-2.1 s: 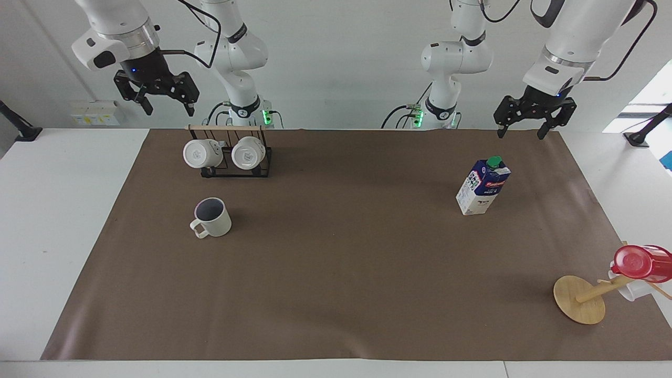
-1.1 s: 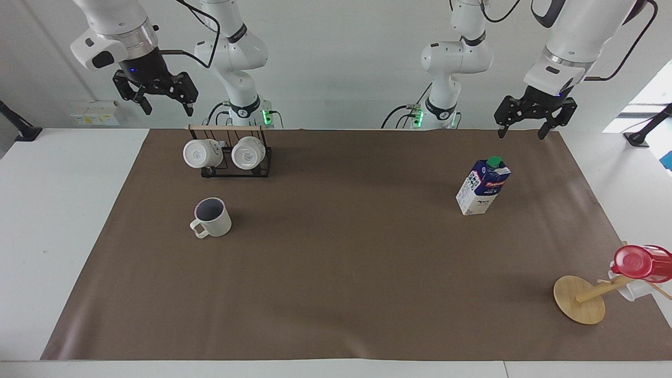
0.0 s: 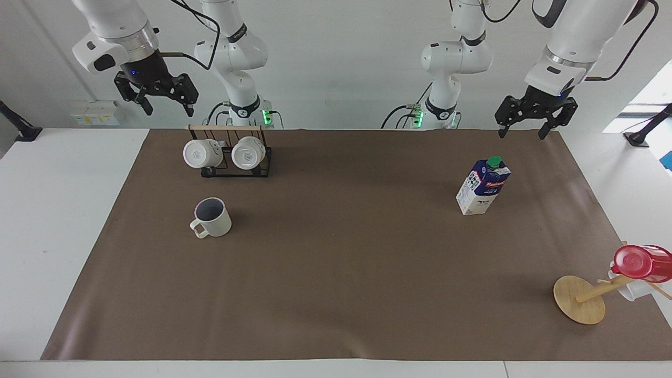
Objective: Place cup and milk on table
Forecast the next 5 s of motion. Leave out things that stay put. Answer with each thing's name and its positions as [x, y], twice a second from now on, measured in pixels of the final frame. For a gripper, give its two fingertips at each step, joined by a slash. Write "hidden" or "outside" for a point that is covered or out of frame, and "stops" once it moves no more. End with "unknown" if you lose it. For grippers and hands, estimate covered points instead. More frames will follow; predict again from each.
robot's right gripper: [152, 112]/[190, 114] [151, 112]/[190, 114] [151, 112]/[190, 114] [152, 112]/[190, 114] [152, 112]/[190, 114] [151, 117]/[190, 118] [165, 152]/[202, 152] [188, 192]/[222, 192] [199, 210]/[231, 210] [207, 216]/[237, 216] [213, 219]/[234, 219]

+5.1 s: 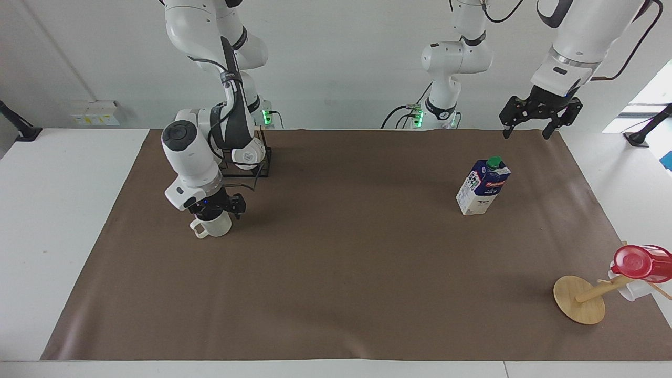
white mug with dark interior: [212, 217] [211, 219] [211, 225] [225, 225] [259, 216] [300, 199] [336, 189] [340, 193] stops
robot's left gripper: [508, 136]/[544, 136] [508, 136]/[545, 136] [504, 133]/[541, 133] [504, 131]/[540, 132] [503, 130]/[539, 131] [498, 129]/[533, 129] [490, 145]/[524, 145] [486, 155]/[519, 155] [481, 161]/[513, 161] [483, 162]/[515, 163] [481, 168]/[513, 168]
robot's right gripper: [214, 219]/[233, 219] [223, 220]/[224, 220] [226, 222]/[228, 222] [238, 224]/[240, 224] [285, 211]/[287, 211] [327, 193]/[329, 194] [352, 192]/[353, 192] [350, 197]/[352, 198] [351, 197]/[354, 198] [339, 193]/[364, 201] [309, 185]/[339, 191]

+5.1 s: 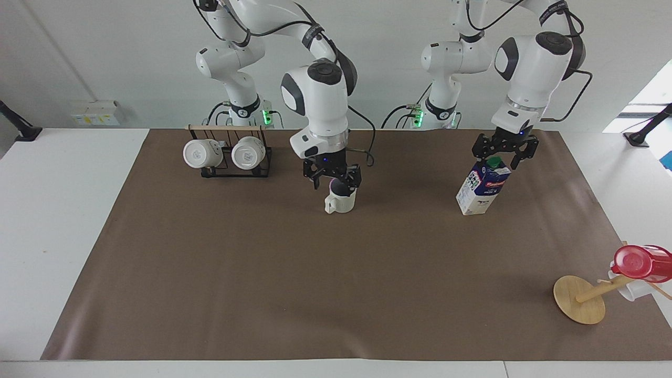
blue and white milk carton: [483, 186] [483, 186] [483, 186] [483, 188] [481, 186] [448, 180] [422, 178] [401, 184] [389, 186] stops
robot's left gripper: [481, 168]/[512, 169] [479, 171]/[509, 171] [482, 174]/[502, 174] [486, 174]/[499, 174] [478, 169]/[492, 169] [446, 163]/[460, 162] [414, 164]/[428, 163] [391, 173]/[404, 172] [386, 173]/[399, 171] [382, 173]/[402, 171] [378, 171]/[407, 169]
robot's right gripper: [304, 182]/[335, 189] [275, 170]/[307, 176] [221, 144]/[256, 148] [176, 130]/[212, 133] [152, 108]/[191, 110] [152, 109]/[190, 111] [152, 109]/[190, 111] [149, 109]/[187, 112] stops

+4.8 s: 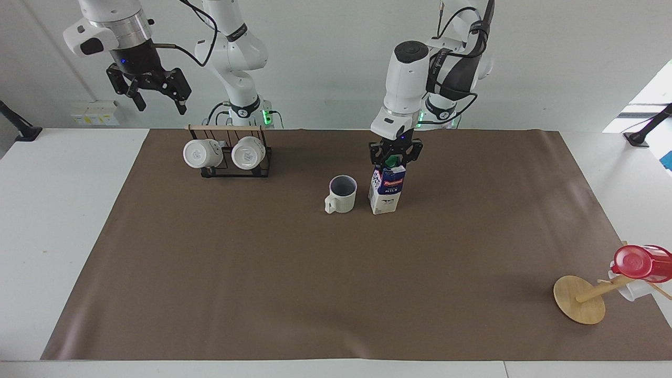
robot's left gripper: [379, 172]/[405, 170] [377, 169]/[406, 166] [392, 152]/[424, 148] [447, 140]/[483, 139] [467, 131]/[504, 130] [493, 130]/[530, 130] [501, 129]/[538, 128] [504, 126]/[541, 125] [504, 126]/[540, 125] [512, 126]/[548, 125] [493, 124]/[530, 125]

